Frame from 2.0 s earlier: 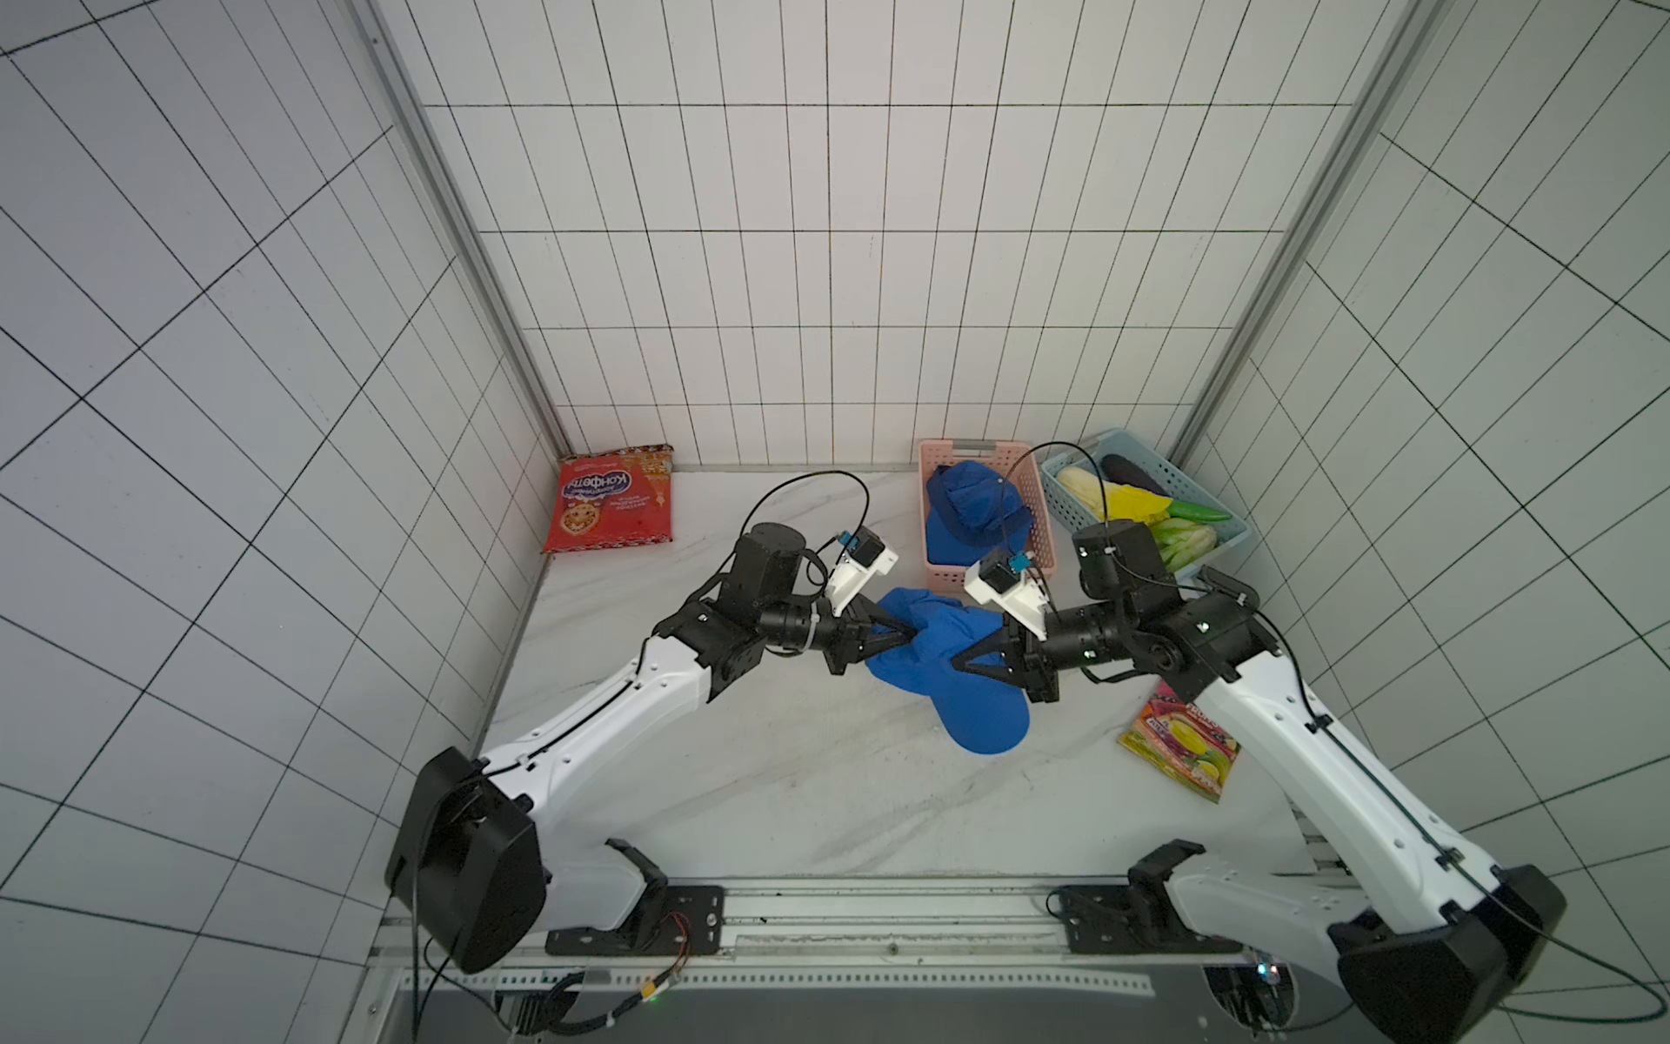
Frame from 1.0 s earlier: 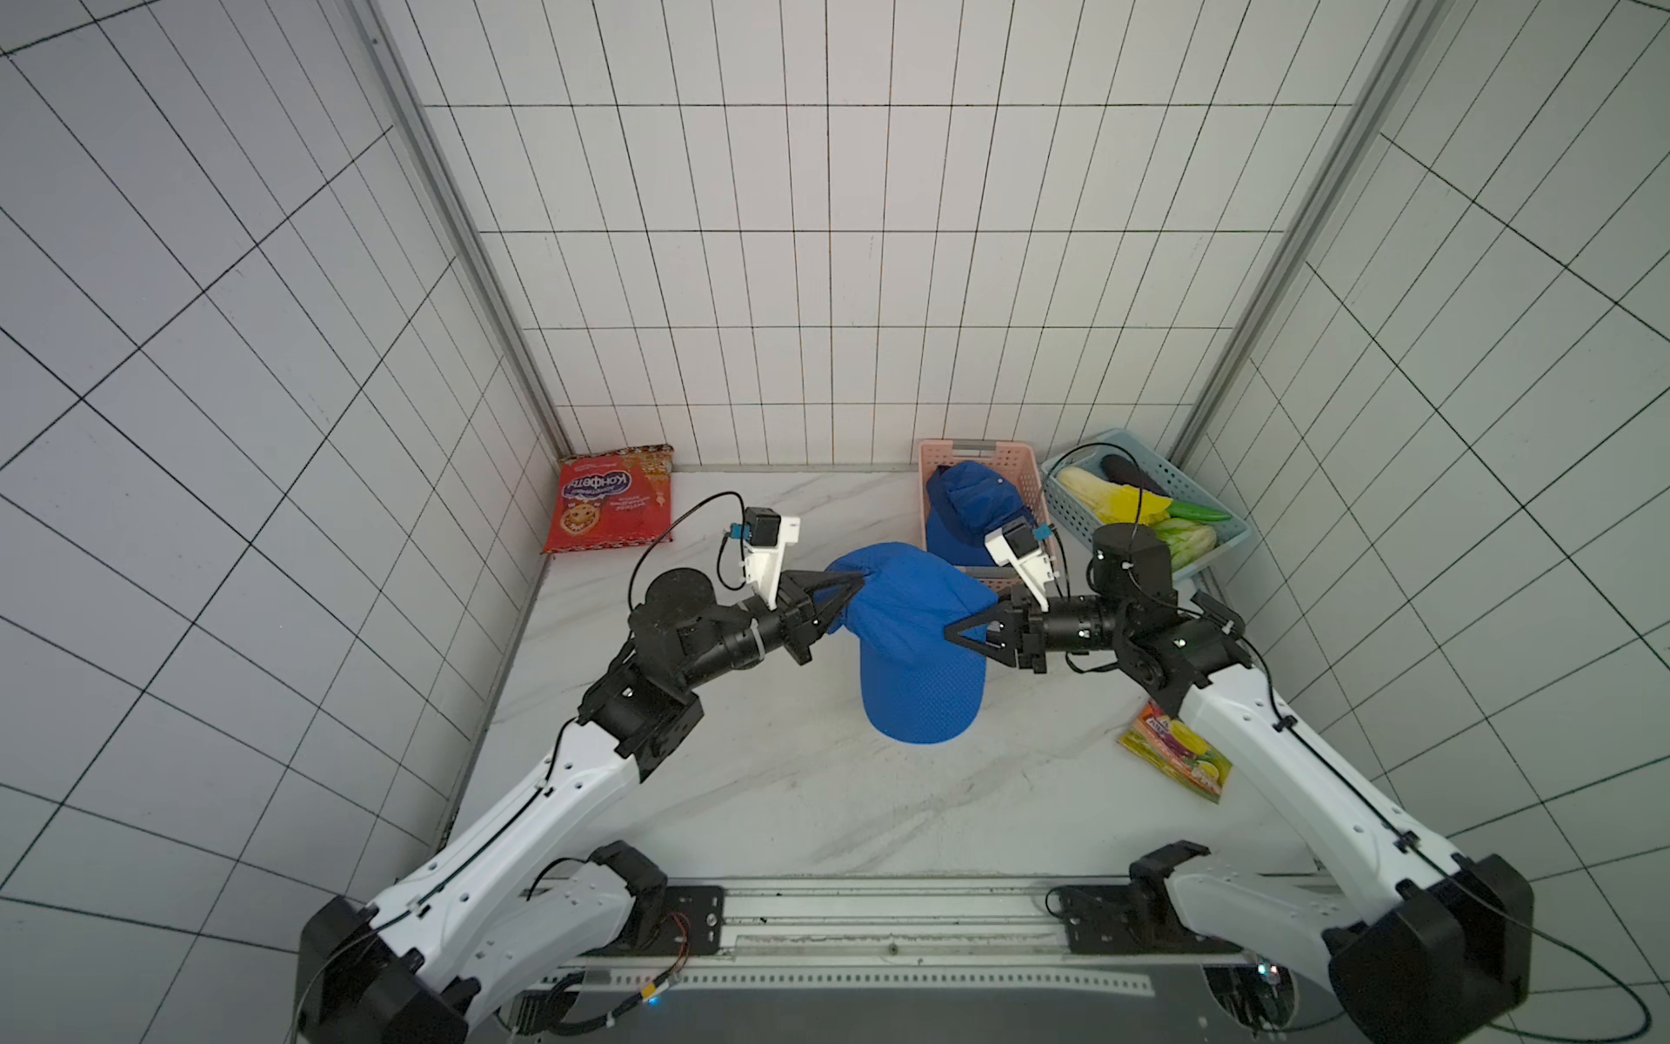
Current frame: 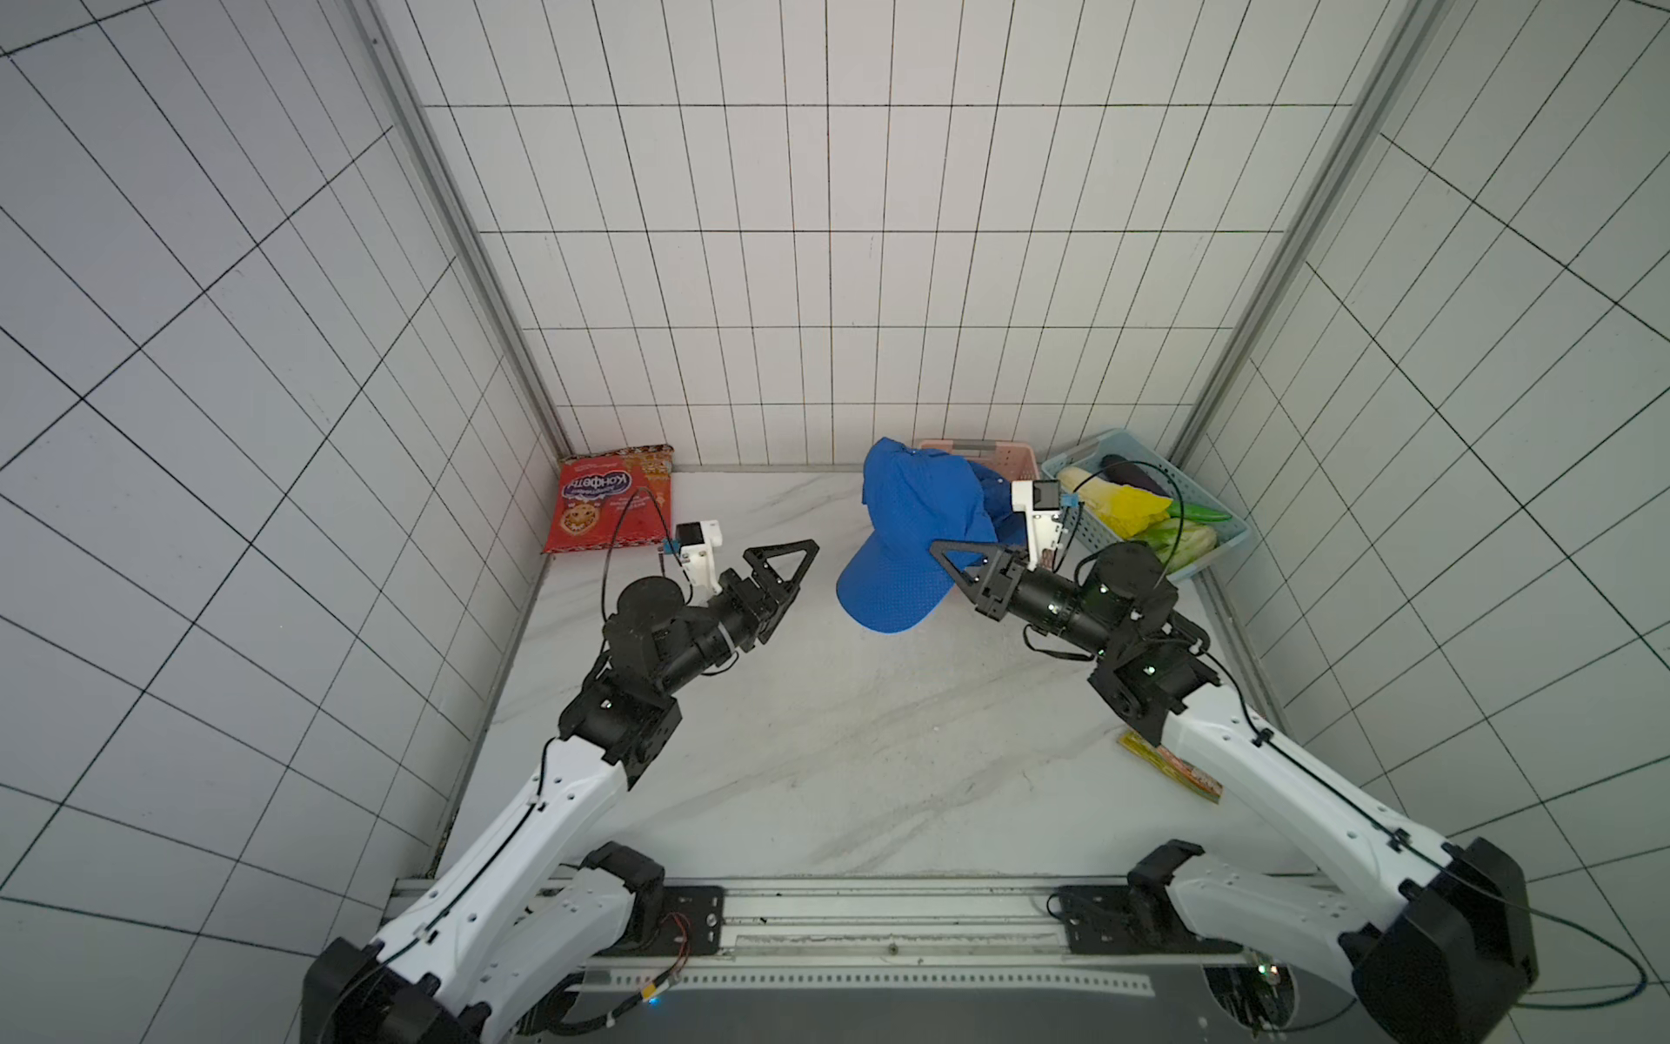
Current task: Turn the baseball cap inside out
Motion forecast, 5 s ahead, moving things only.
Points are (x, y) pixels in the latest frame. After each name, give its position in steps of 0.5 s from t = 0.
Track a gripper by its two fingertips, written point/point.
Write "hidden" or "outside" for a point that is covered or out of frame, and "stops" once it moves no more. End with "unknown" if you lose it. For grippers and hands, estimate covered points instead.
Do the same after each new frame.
blue baseball cap: (911, 530) (903, 506) (883, 503) (849, 502) (820, 508) (825, 598) (790, 634) (788, 634) (792, 617) (812, 575) (814, 585)
robot's left gripper: (795, 582)/(814, 547) (853, 601)/(851, 547) (823, 544)/(823, 542) (761, 563)/(762, 560) (781, 526)/(781, 524) (773, 612)/(781, 597) (681, 646)/(727, 603) (754, 592)/(803, 577) (763, 594)/(810, 584) (743, 574)/(791, 551) (731, 573)/(784, 564)
robot's right gripper: (934, 543)/(936, 543) (914, 524)/(916, 523) (919, 536)/(929, 534) (965, 565)/(1004, 580) (963, 578)/(1006, 591) (920, 609)/(966, 606) (887, 592)/(924, 591) (851, 586)/(874, 590) (844, 578)/(845, 579) (840, 509)/(842, 508) (843, 514)/(879, 492)

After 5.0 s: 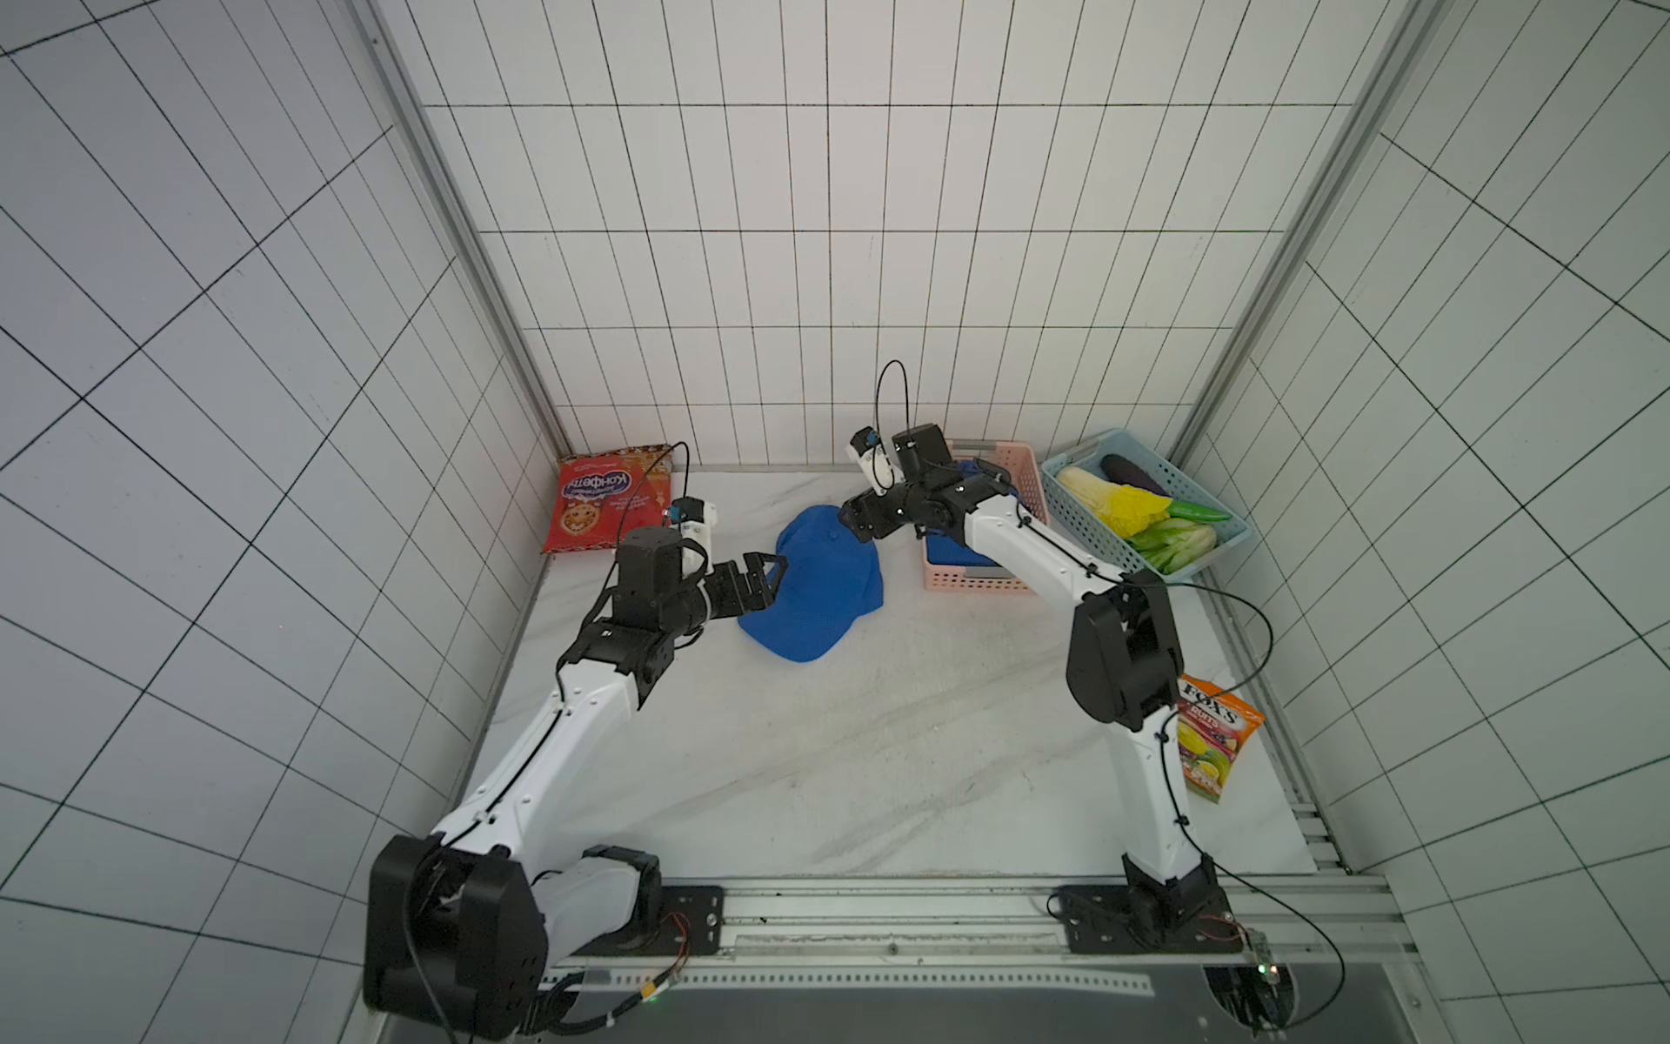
blue baseball cap: (976, 514) (976, 514) (980, 514) (985, 521) (994, 483) (1009, 423) (998, 467) (977, 532) (915, 516) (919, 532) (924, 542)
robot's left gripper: (731, 573)/(784, 564) (736, 591)/(788, 600) (753, 595)/(802, 608) (751, 592)/(802, 607) (751, 598)/(802, 612) (745, 574)/(797, 585) (858, 532)/(905, 564) (917, 548)/(931, 559) (869, 528)/(872, 530) (893, 553)/(897, 555) (915, 586)/(918, 588)
robot's right gripper: (843, 514)/(879, 492) (983, 455)/(1034, 456) (979, 483)/(1026, 486) (963, 513)/(1008, 510) (979, 517)/(981, 516) (1022, 401)/(1025, 401) (1000, 448)/(1003, 447) (970, 486)/(982, 483) (1046, 443)/(1091, 480) (947, 491)/(979, 553) (912, 526)/(940, 572)

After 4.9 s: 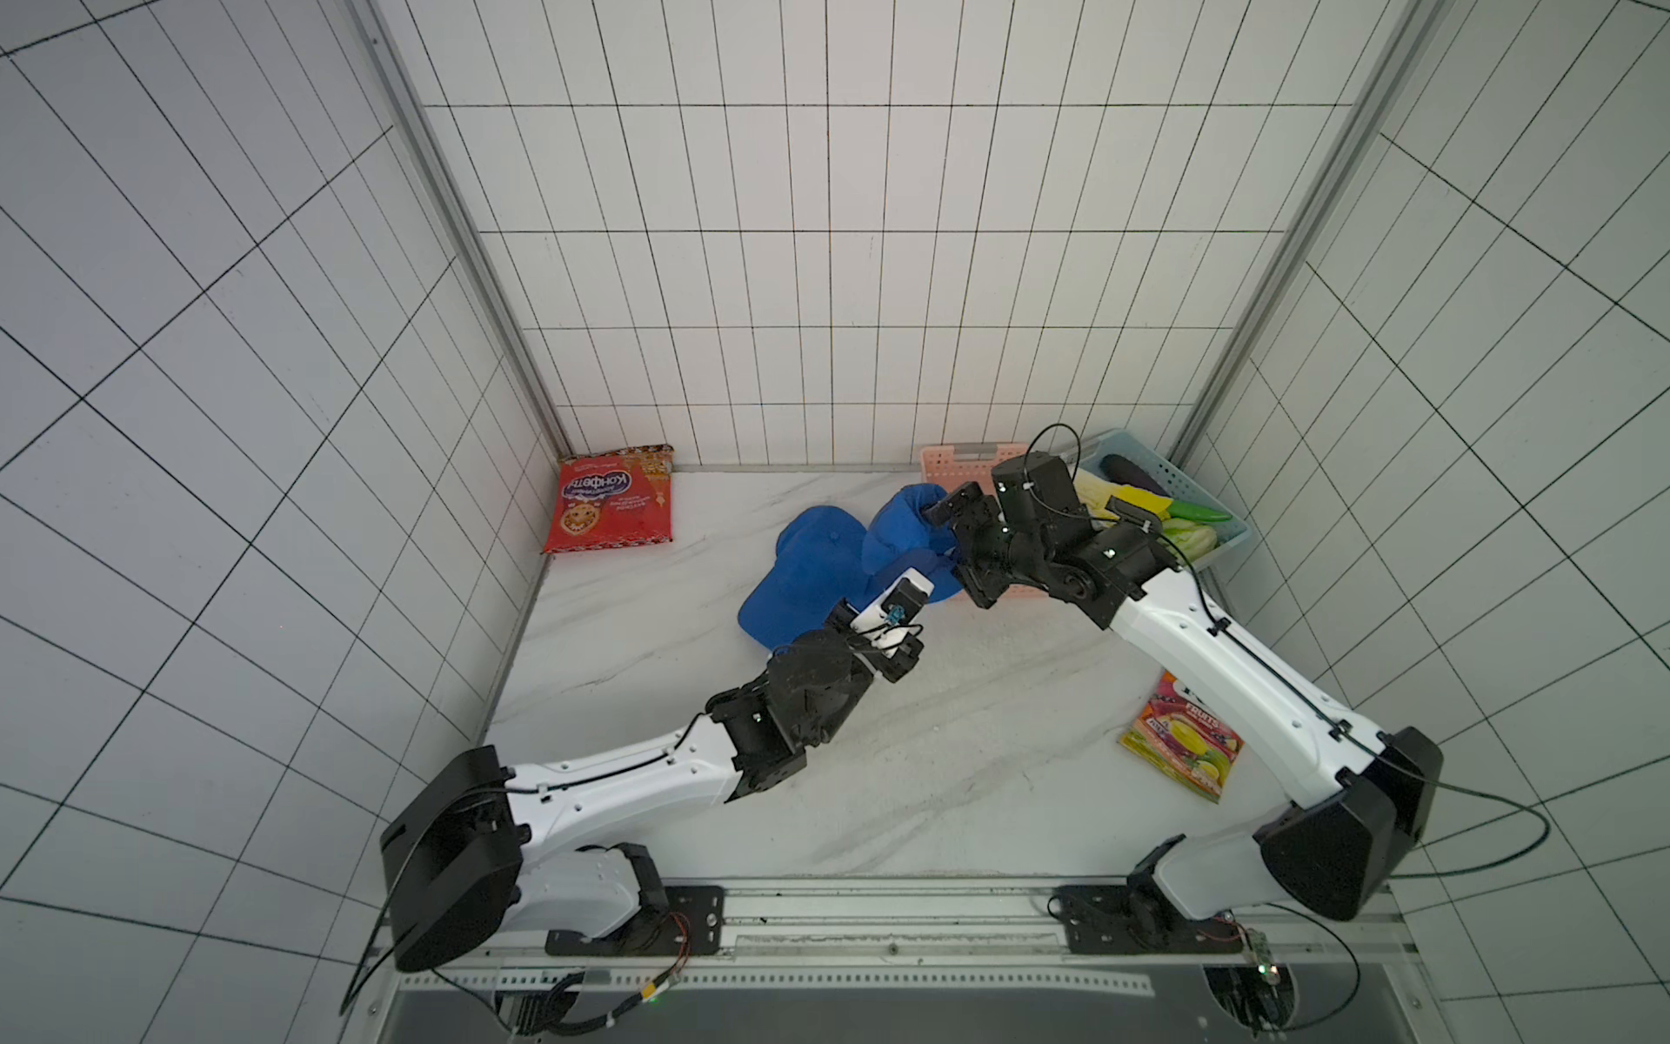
blue baseball cap: (916, 543) (945, 540) (974, 537) (995, 537) (986, 554) (980, 575) (977, 583) (923, 550) (897, 536) (911, 541) (930, 534)
robot's left gripper: (913, 582)/(916, 585) (903, 587)/(940, 622) (761, 554)/(810, 558) (873, 558)/(886, 562) (898, 548)/(906, 554) (912, 535)/(916, 539) (957, 580)/(958, 585) (904, 549)/(906, 549) (881, 550)/(884, 549) (896, 552)/(898, 551) (902, 559)/(905, 559)
robot's right gripper: (920, 511)/(951, 570) (926, 544)/(928, 546) (997, 509)/(997, 510) (989, 524)/(989, 523) (979, 541)/(978, 540) (965, 567)/(964, 566) (963, 577)/(962, 576) (1028, 542)/(1050, 517) (940, 619)/(990, 549) (916, 588)/(957, 529) (960, 519)/(1019, 473)

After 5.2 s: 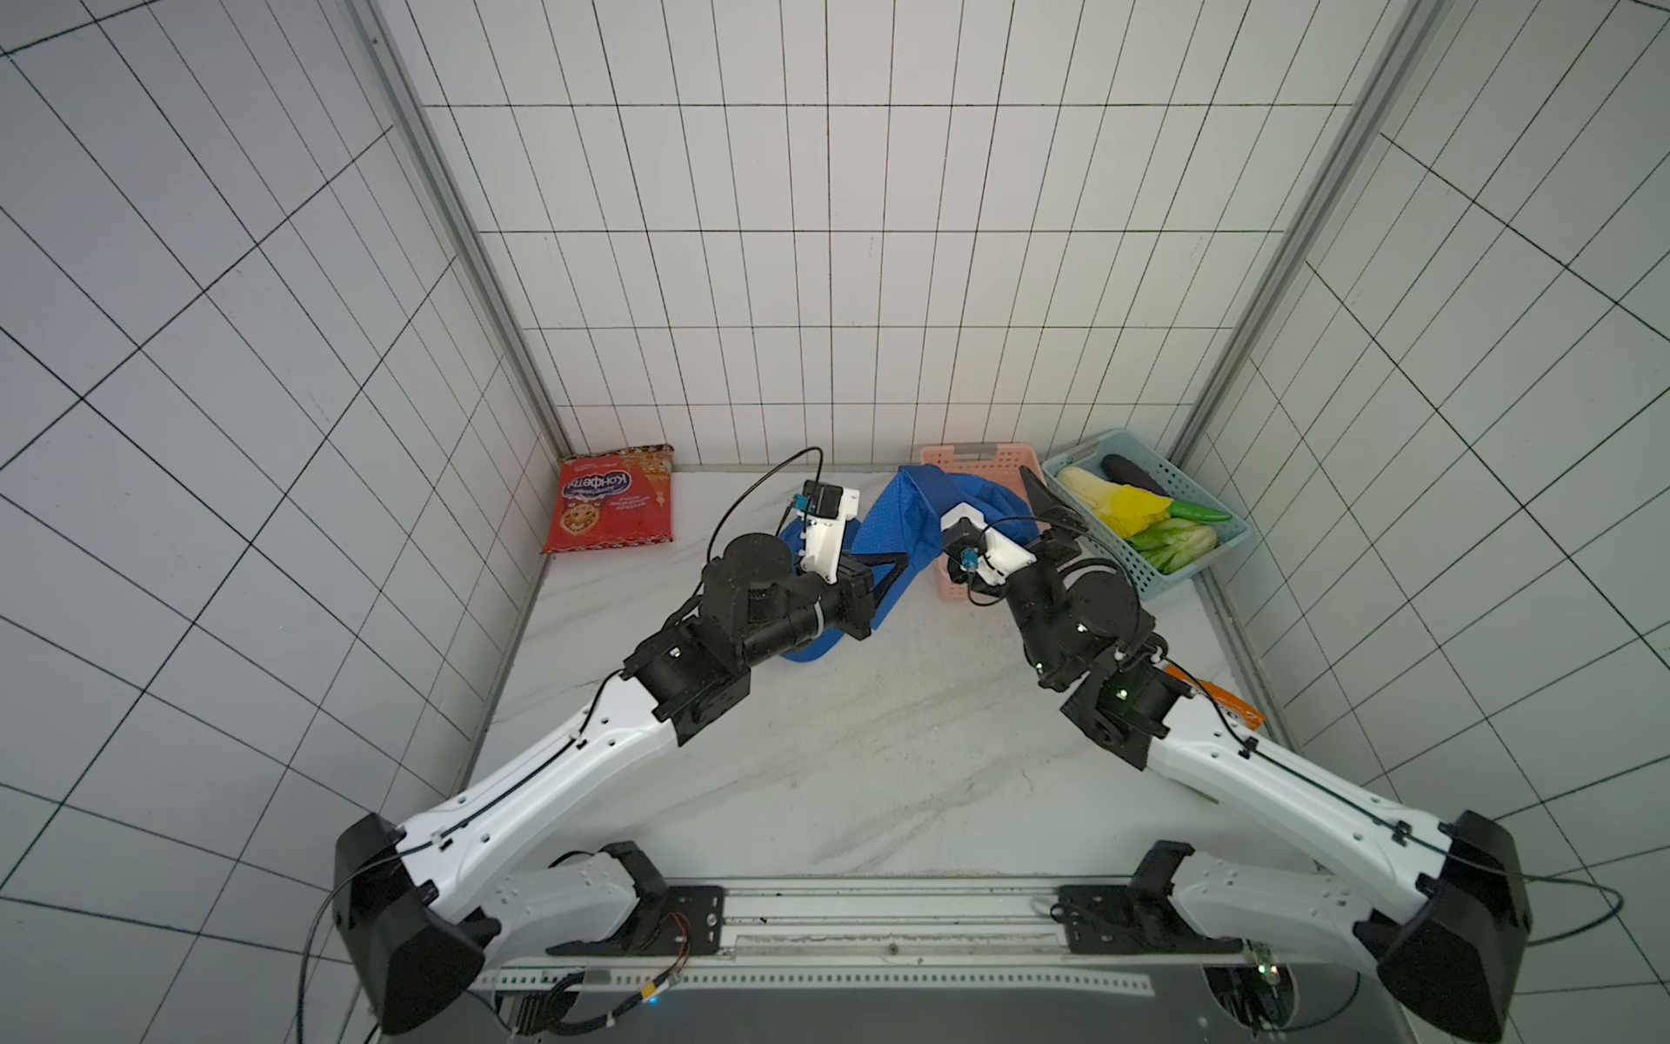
blue baseball cap: (939, 530) (939, 524) (937, 527) (918, 548) (911, 579) (918, 598) (960, 624) (967, 635) (938, 600) (914, 568) (910, 566)
robot's left gripper: (901, 560)/(904, 561) (911, 567)/(915, 569) (898, 567)/(901, 569) (875, 576)/(878, 577) (872, 580)/(875, 582) (824, 586)/(869, 591) (851, 593)/(887, 616) (930, 596)/(951, 613) (930, 594)/(932, 595) (887, 561)/(890, 561) (889, 559)/(891, 558)
robot's right gripper: (959, 513)/(1023, 470) (945, 504)/(990, 471) (949, 508)/(977, 487) (951, 507)/(953, 505) (908, 602)/(908, 600) (928, 588)/(928, 587) (933, 578)/(933, 578) (933, 579)/(933, 579) (971, 535)/(981, 537) (1000, 534)/(1045, 539) (923, 570)/(983, 578)

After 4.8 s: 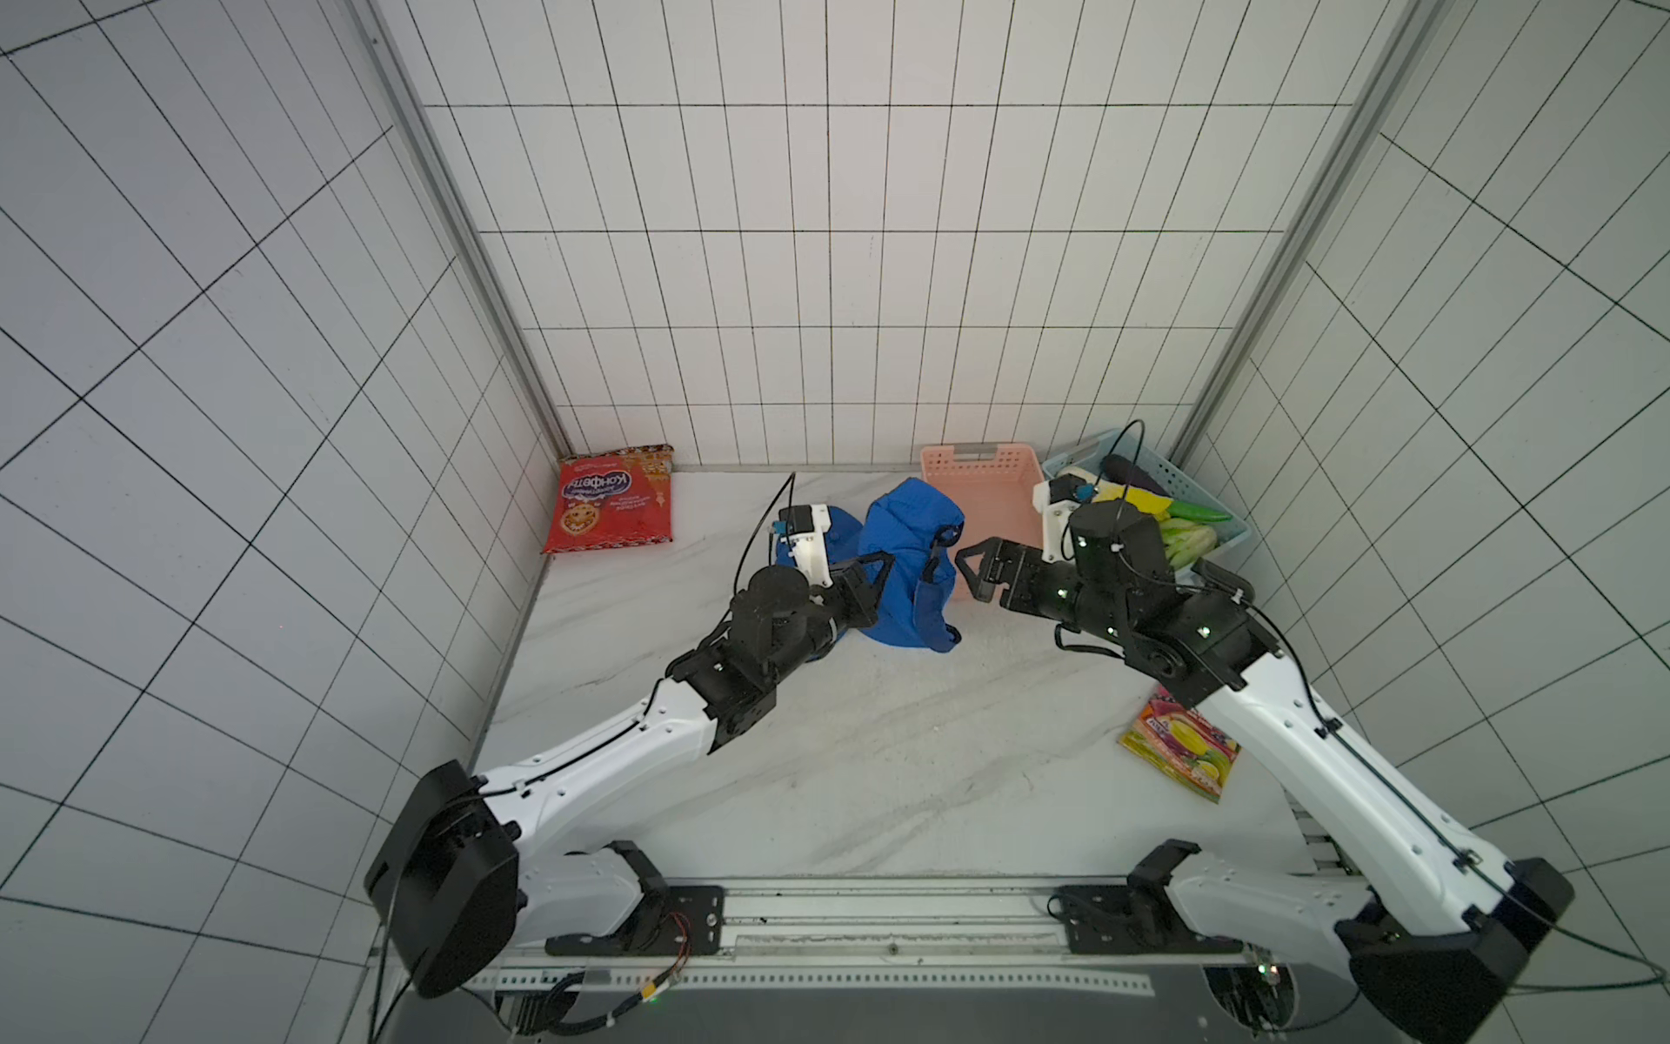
blue baseball cap: (911, 564) (909, 569) (905, 572) (893, 573) (885, 571) (880, 569) (858, 551) (851, 530) (855, 527) (866, 543) (922, 559)
robot's left gripper: (887, 558)/(889, 558) (892, 565)/(895, 564) (878, 562)/(880, 561) (865, 555)/(868, 554) (854, 563)/(856, 562) (842, 557)/(843, 556) (823, 531)/(823, 530) (824, 515)/(824, 514) (827, 508)/(827, 507) (823, 531)/(823, 529) (832, 567)/(846, 532)
robot's right gripper: (957, 559)/(1010, 572) (906, 579)/(973, 579) (933, 576)/(977, 571) (938, 584)/(941, 583) (892, 547)/(893, 546) (971, 534)/(971, 535) (1012, 505)/(1034, 526) (933, 546)/(951, 581) (913, 528)/(920, 552) (908, 494)/(907, 495) (936, 491)/(936, 491)

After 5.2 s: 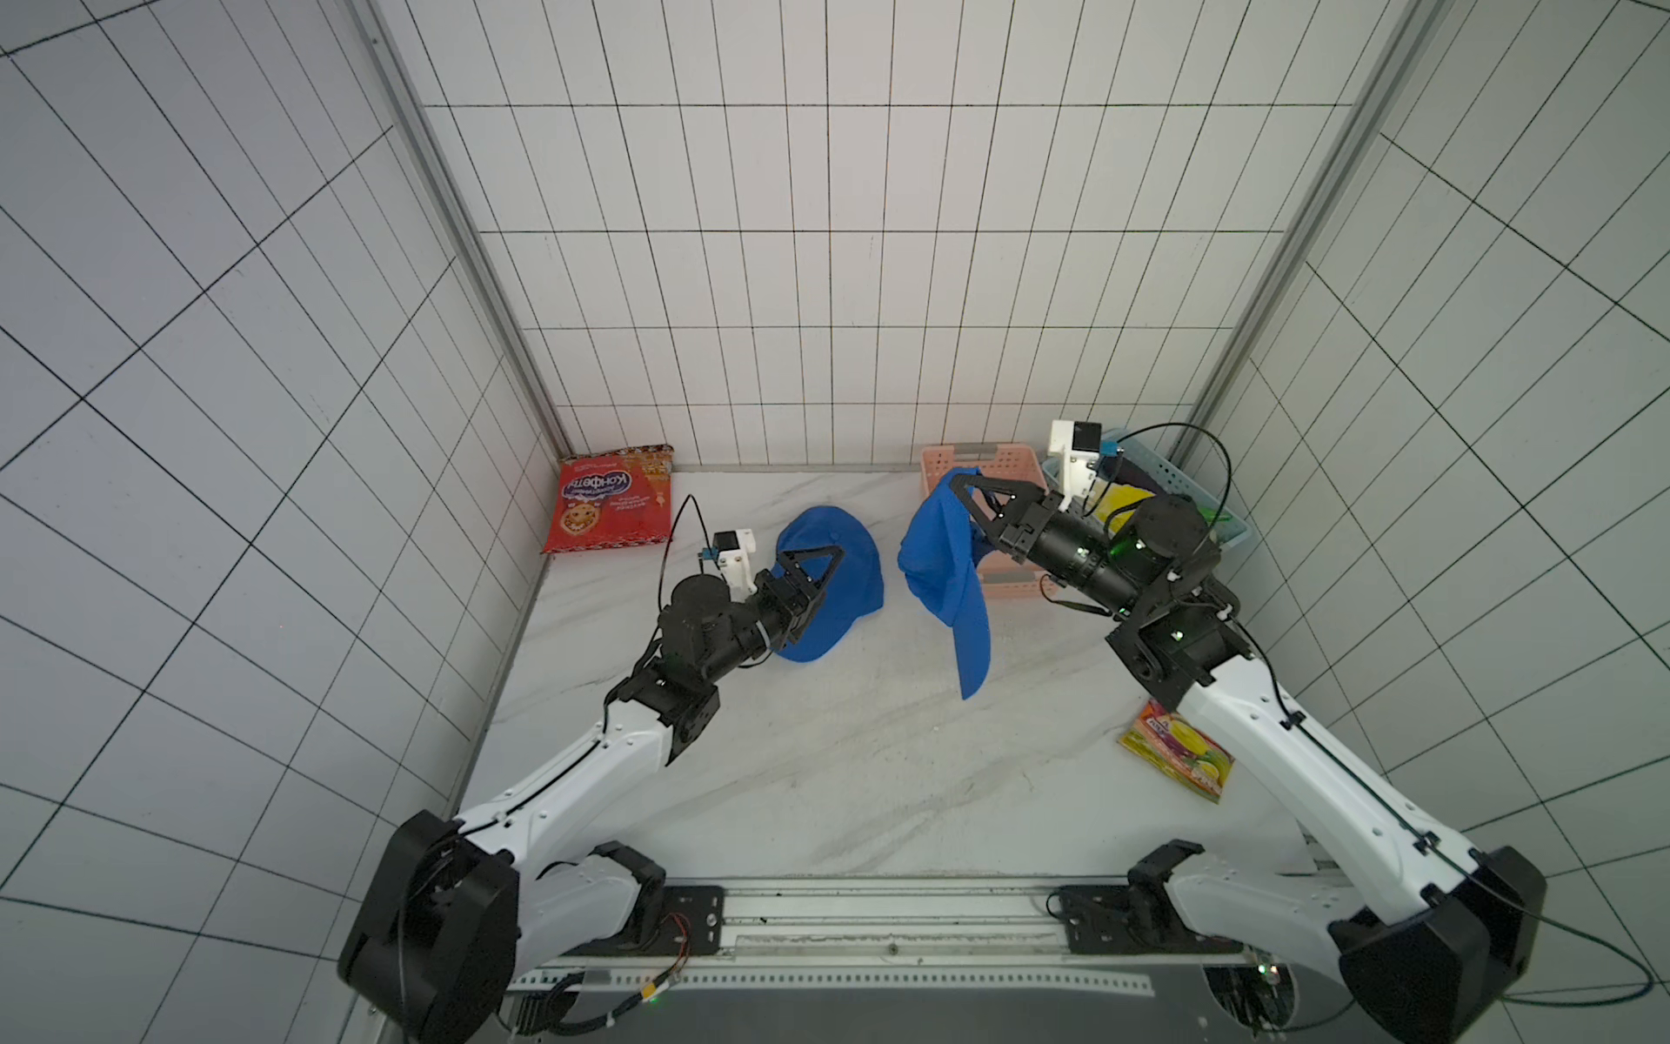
blue baseball cap: (950, 564) (950, 524) (957, 519) (979, 519) (981, 514) (894, 543) (885, 582) (888, 594) (912, 573) (950, 540) (965, 488)
robot's left gripper: (823, 589)/(840, 553) (882, 590)/(920, 600) (926, 597)/(981, 648) (939, 583)/(978, 608) (927, 554)/(931, 556) (844, 548)/(846, 551) (837, 597)/(838, 600) (851, 601)/(851, 605) (871, 597)/(872, 601) (814, 543)/(867, 577) (869, 541)/(874, 517)
robot's right gripper: (955, 477)/(955, 478) (975, 455)/(975, 456) (984, 448)/(984, 450) (1020, 453)/(1020, 455) (1042, 485)/(1042, 487) (1056, 537)/(1075, 572) (965, 563)/(983, 591) (933, 577)/(948, 610) (935, 569)/(944, 596) (976, 530)/(976, 532) (998, 487)/(998, 488)

